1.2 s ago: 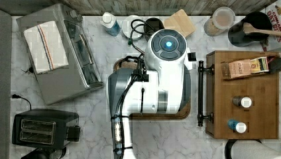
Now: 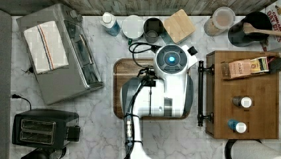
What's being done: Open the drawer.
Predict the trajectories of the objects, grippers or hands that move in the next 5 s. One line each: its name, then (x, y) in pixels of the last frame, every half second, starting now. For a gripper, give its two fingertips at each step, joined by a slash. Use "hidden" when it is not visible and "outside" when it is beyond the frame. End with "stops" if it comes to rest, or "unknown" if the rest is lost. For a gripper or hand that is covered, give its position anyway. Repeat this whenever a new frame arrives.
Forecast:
wooden drawer with black handle: (236, 94) (236, 94) (236, 94) (236, 94) (236, 94) (236, 94) (236, 94) (236, 94) (233, 94) (228, 94) (219, 94)
gripper: (178, 77)/(157, 73) (199, 82)/(178, 79) (215, 87)/(194, 83) (215, 85)/(195, 81) (212, 79)/(193, 76) (205, 88)/(187, 86) (206, 87)/(188, 85) (204, 89)/(186, 87) (201, 91)/(183, 89) (195, 90)/(178, 87) (181, 89)/(163, 86)

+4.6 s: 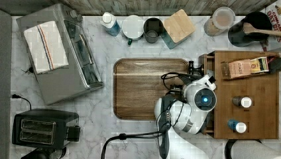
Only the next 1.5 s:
wooden drawer with black handle: (227, 94) (217, 94) (207, 94) (197, 94)
gripper: (193, 90)/(176, 87) (176, 89)/(159, 86) (160, 89)/(143, 89) (159, 90)/(142, 88)

